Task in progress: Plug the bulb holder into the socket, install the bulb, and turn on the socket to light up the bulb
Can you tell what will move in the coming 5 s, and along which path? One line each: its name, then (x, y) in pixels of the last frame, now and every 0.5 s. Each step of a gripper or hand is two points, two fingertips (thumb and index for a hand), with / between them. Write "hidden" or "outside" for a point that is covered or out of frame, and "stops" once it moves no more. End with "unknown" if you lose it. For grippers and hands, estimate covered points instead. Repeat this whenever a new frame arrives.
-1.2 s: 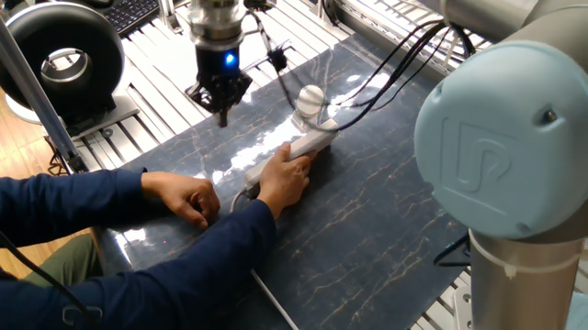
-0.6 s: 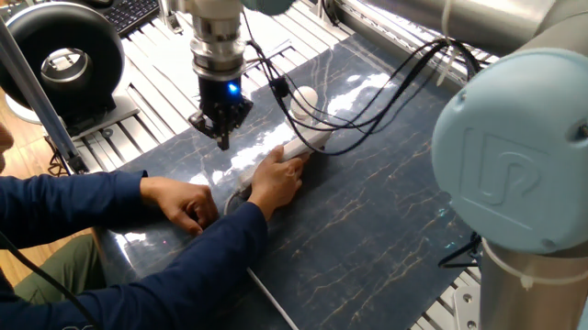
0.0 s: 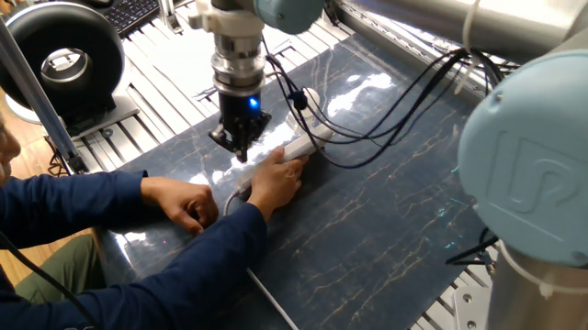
white power strip: (286, 157) (286, 157) (286, 158) (286, 158) (286, 158) (286, 158) (286, 160) (284, 160) (280, 156) (278, 153) (267, 169)
white light bulb: (306, 103) (308, 103) (309, 104) (309, 104) (309, 103) (310, 103) (314, 107) (313, 109) (300, 102) (290, 98) (278, 114)
white bulb holder: (301, 123) (302, 123) (302, 123) (302, 123) (302, 123) (303, 123) (304, 124) (302, 124) (293, 122) (288, 120) (276, 135)
hand on the left: (201, 231)/(212, 224) (203, 231)/(214, 224) (204, 230)/(215, 224) (205, 230)/(215, 224) (206, 230)/(216, 224) (207, 230)/(216, 224) (208, 230)/(218, 223) (209, 230)/(218, 222) (206, 227)/(217, 220) (204, 225)/(215, 217) (212, 190)/(220, 181)
hand on the right: (280, 148)/(308, 158) (282, 148)/(308, 158) (282, 148)/(308, 159) (282, 148)/(308, 159) (281, 150)/(306, 160) (282, 151)/(305, 162) (282, 155)/(307, 164) (280, 155)/(305, 164) (272, 151)/(296, 161) (264, 151)/(290, 159) (252, 168)/(278, 176)
gripper: (242, 160)/(242, 160) (251, 168)/(252, 168) (252, 170)/(253, 170) (249, 172)/(250, 171) (252, 173)/(252, 173) (253, 176)/(253, 176) (258, 181)/(259, 181) (259, 180)/(259, 179) (254, 138)/(255, 138) (247, 100)/(247, 100) (243, 92)/(244, 91)

